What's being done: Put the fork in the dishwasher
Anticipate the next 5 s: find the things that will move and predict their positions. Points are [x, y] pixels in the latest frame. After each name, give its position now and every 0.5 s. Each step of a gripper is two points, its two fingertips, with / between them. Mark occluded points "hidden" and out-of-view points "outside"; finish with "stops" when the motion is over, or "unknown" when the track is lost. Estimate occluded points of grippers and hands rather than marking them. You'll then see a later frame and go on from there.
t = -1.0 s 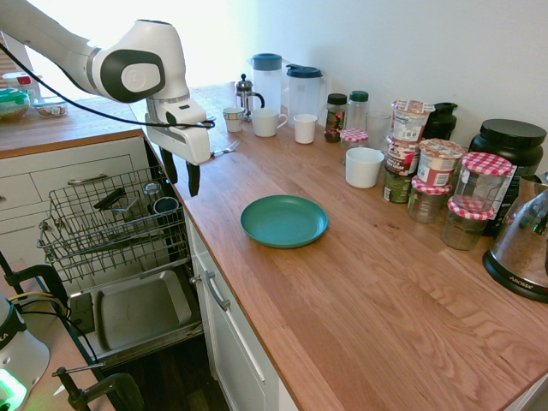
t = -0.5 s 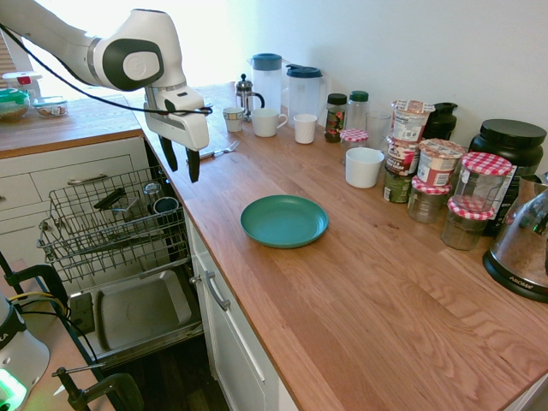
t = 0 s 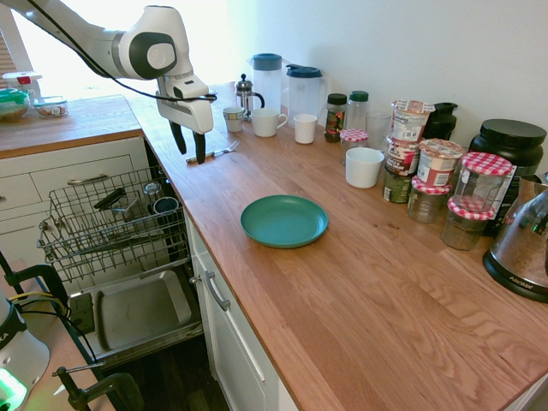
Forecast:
silver fork: [213, 153] [213, 153] [213, 153] [213, 153] [213, 153] [213, 153] [213, 153] [212, 151] [200, 139] [176, 131] [151, 140]
gripper: [203, 161]/[187, 152] [208, 150]/[193, 142] [213, 148]/[200, 141] [219, 154]/[208, 147] [219, 154]/[209, 147] [218, 156]/[209, 150] [216, 155]/[211, 150] [213, 153]/[213, 152] [207, 139]/[207, 138] [174, 129]/[174, 129] [156, 138]/[156, 138]

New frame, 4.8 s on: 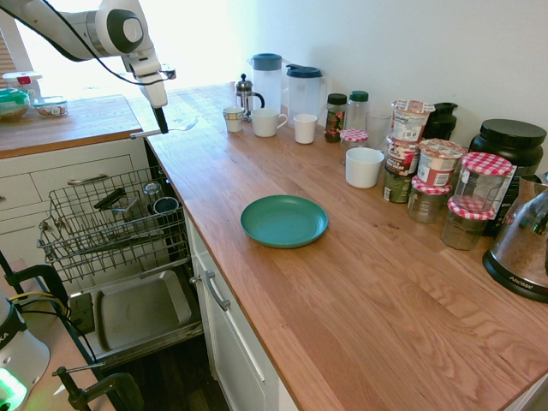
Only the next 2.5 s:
silver fork: [164, 130] [132, 156] [113, 181] [114, 204] [115, 221] [121, 231]
gripper: [166, 131]/[165, 130] [135, 156]/[135, 155] [111, 179]/[111, 178] [116, 207]/[116, 206] [116, 223]/[116, 222] [124, 230]/[124, 229]

